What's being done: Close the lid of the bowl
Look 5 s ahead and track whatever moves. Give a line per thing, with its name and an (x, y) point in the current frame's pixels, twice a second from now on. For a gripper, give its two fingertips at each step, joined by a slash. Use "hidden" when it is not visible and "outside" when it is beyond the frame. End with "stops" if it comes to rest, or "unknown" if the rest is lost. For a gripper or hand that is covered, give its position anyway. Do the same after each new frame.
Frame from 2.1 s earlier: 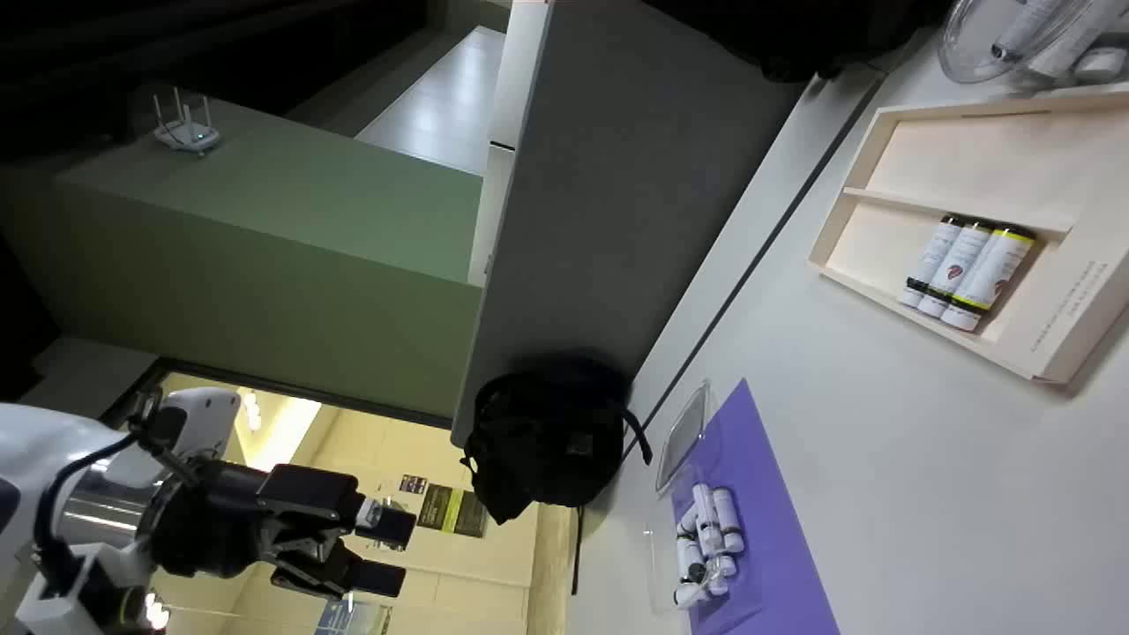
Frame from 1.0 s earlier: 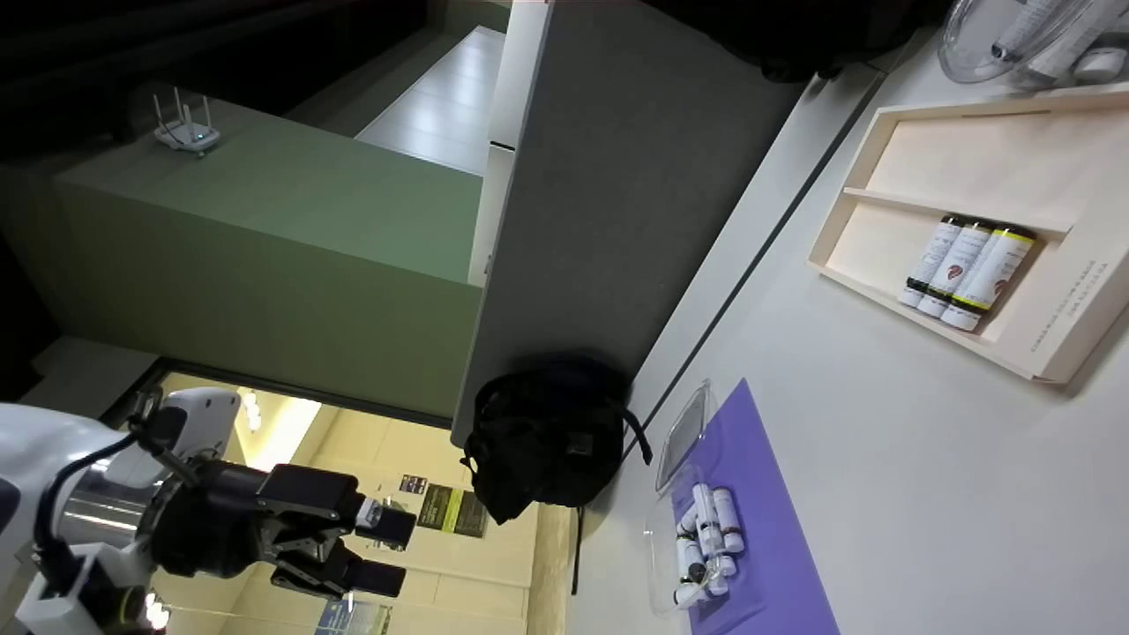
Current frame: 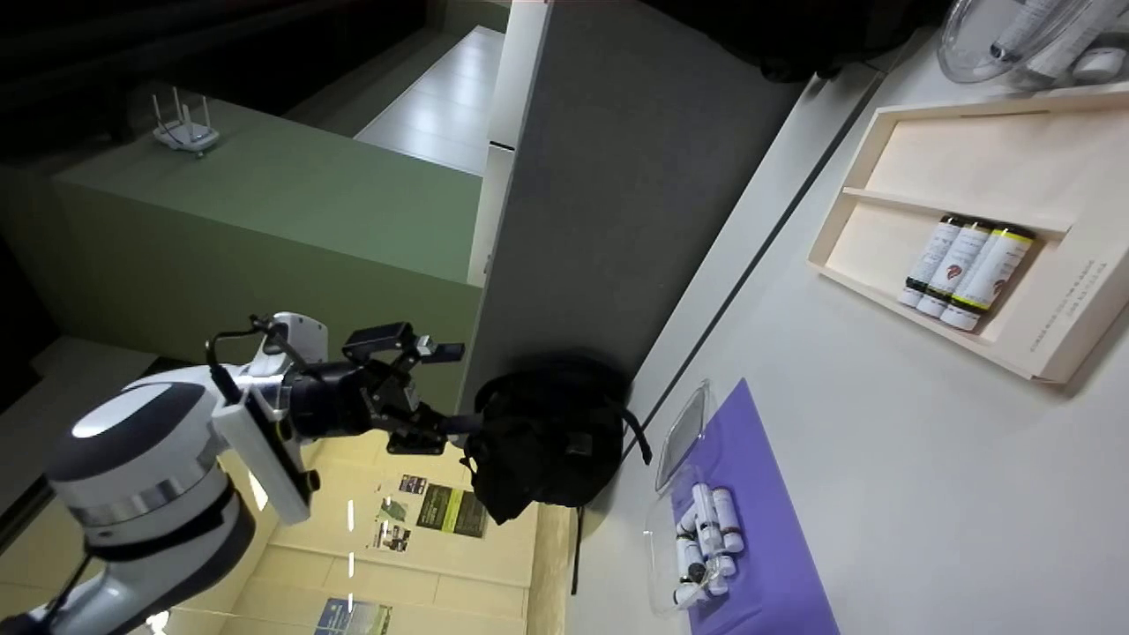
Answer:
gripper: (463, 352)/(480, 418) (505, 322)/(525, 379) (507, 320)/(526, 377) (507, 320)/(527, 378) (500, 328)/(521, 382) (502, 348)/(526, 396) (507, 348)/(526, 400) (507, 348)/(525, 401) (510, 354)/(527, 406) (517, 364)/(532, 414) (526, 391)/(529, 444)

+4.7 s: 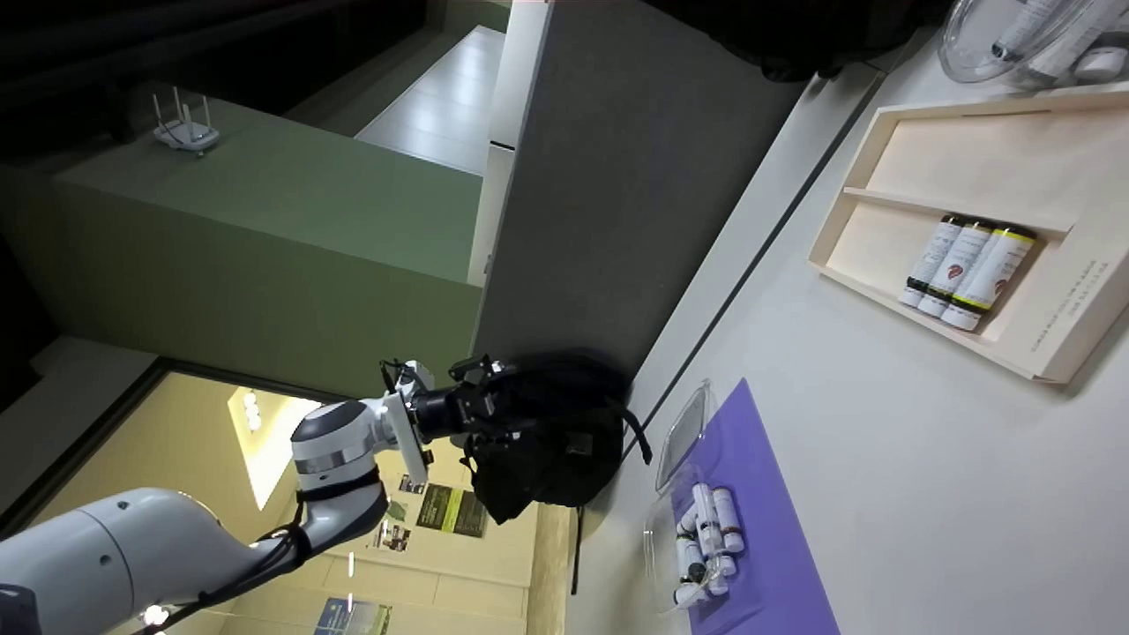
clear plastic hinged lid: (686, 436) (686, 436) (686, 436) (686, 436) (686, 436) (686, 436) (686, 436) (686, 436) (686, 436) (694, 427) (707, 419)
gripper: (519, 370)/(533, 421) (526, 410)/(520, 464) (528, 427)/(512, 481) (530, 429)/(514, 483) (575, 432)/(561, 484) (625, 442)/(613, 495) (642, 444)/(638, 496) (655, 442)/(654, 491) (656, 430)/(659, 480) (657, 418)/(662, 468) (660, 405)/(667, 457)

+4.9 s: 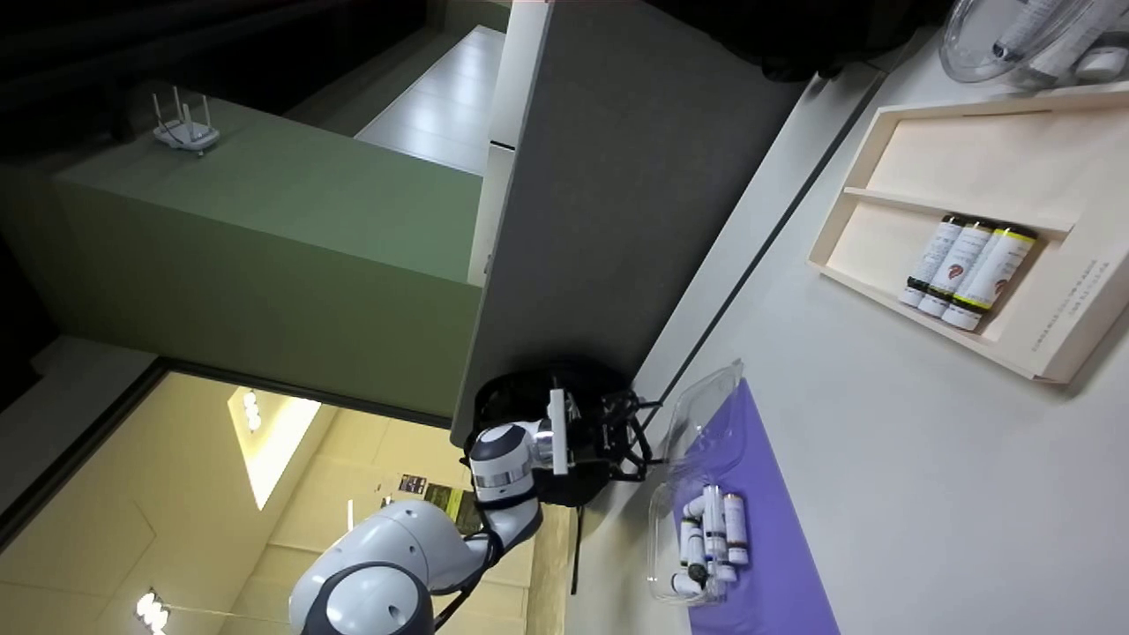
clear plastic hinged lid: (706, 420) (716, 417) (716, 416) (716, 416) (716, 416) (721, 419) (730, 429) stops
clear plastic container with small bottles: (704, 542) (706, 540) (706, 540) (706, 540) (706, 540) (709, 547) (718, 565) (722, 573) stops
purple mat: (746, 534) (746, 534) (746, 534) (746, 534) (746, 534) (749, 538) (756, 548) stops
gripper: (660, 407)/(667, 458) (668, 400)/(675, 453) (678, 399)/(686, 453) (677, 400)/(686, 453) (674, 392)/(684, 441) (689, 402)/(689, 449) (702, 422)/(693, 471) (711, 439)/(704, 471) (712, 456)/(711, 461) (723, 447)/(723, 447) (724, 442)/(724, 442)

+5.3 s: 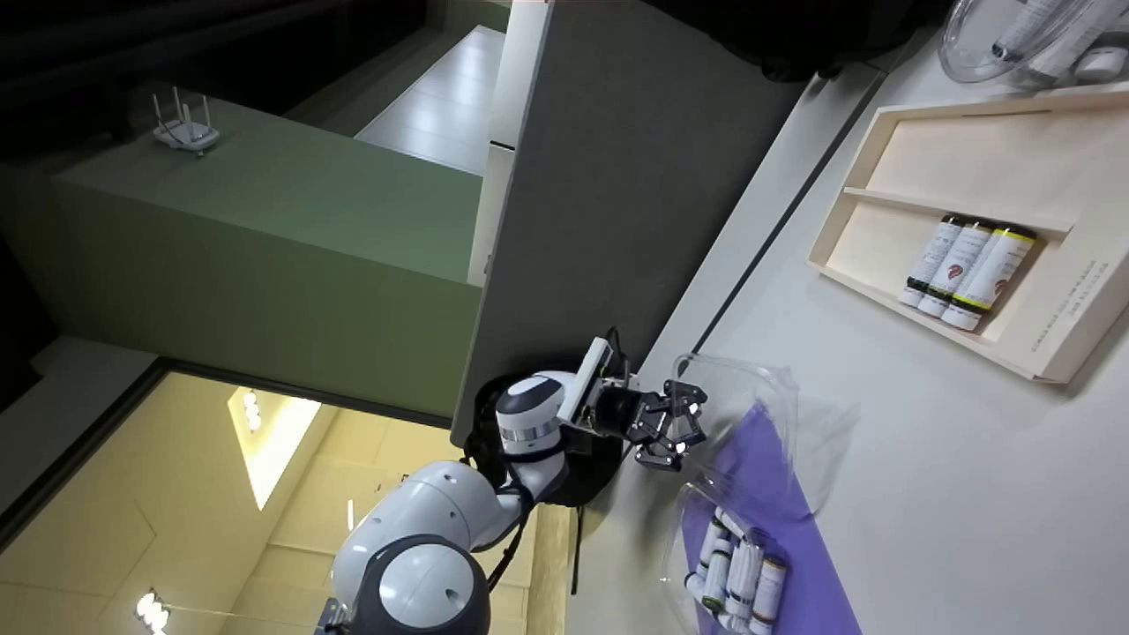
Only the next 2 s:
clear plastic hinged lid: (732, 430) (692, 498) (677, 561) (709, 556) (709, 556)
gripper: (712, 437)/(712, 437) (693, 439)/(692, 442) (697, 465)/(677, 489) (686, 448)/(647, 495) (627, 394)/(600, 445)

